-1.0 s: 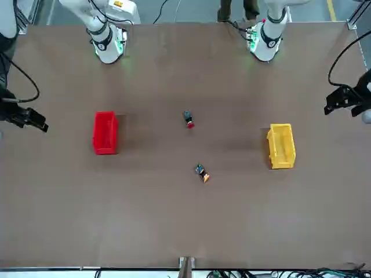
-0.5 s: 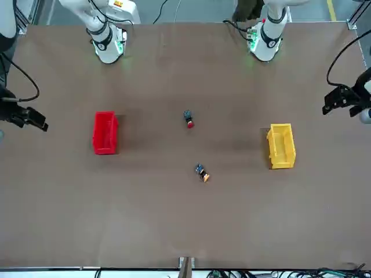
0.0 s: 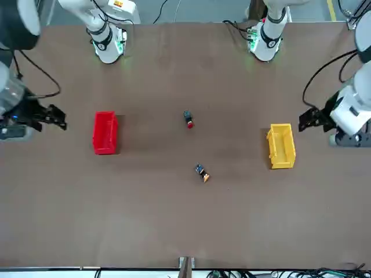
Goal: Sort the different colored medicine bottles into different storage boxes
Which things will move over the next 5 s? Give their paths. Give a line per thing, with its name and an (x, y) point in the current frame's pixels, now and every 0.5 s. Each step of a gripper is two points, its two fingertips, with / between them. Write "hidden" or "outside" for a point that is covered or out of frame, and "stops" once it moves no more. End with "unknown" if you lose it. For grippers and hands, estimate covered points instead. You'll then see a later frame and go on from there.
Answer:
dark bottle with red cap: (188, 119) (188, 119) (188, 119) (188, 119) (188, 119) (188, 119) (187, 120) (185, 120) (159, 125) (126, 130) (99, 133)
left gripper: (66, 129)/(65, 116) (121, 131)/(121, 119) (155, 127)/(161, 118) (183, 123)/(194, 118) (182, 122)/(194, 117) (182, 122)/(193, 117) (181, 121)/(192, 118) (180, 121)/(191, 119) (154, 126)/(164, 123) (123, 133)/(131, 128) (97, 136)/(104, 130)
right gripper: (300, 131)/(300, 120) (269, 151)/(268, 142) (245, 162)/(243, 154) (224, 171)/(220, 165) (211, 174)/(207, 167) (203, 176)/(198, 168) (203, 176)/(197, 169) (202, 177)/(196, 169) (212, 178)/(207, 171) (225, 179)/(220, 173) (244, 178)/(239, 172)

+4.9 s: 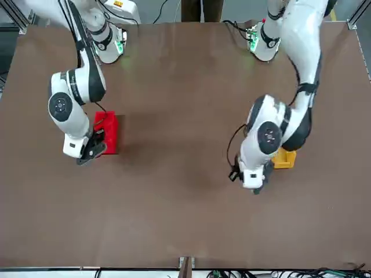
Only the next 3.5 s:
dark bottle with red cap: (99, 135) (99, 126) (99, 124) (102, 126) (105, 132) stops
dark bottle with yellow cap: hidden (279, 167) (284, 146) (283, 139) (278, 140) stops
left gripper: (97, 138)/(104, 132) (97, 129)/(103, 122) (97, 126)/(104, 120) (98, 128)/(107, 123) (82, 145)/(86, 136) (58, 151)/(59, 141) (43, 142)/(45, 136) (41, 141)/(44, 135)
right gripper: (235, 180)/(231, 174) (277, 170)/(274, 163) (281, 149)/(278, 142) (281, 142)/(278, 134) (277, 141)/(275, 134) (283, 141)/(281, 132) (312, 129)/(311, 120) (329, 120)/(327, 113)

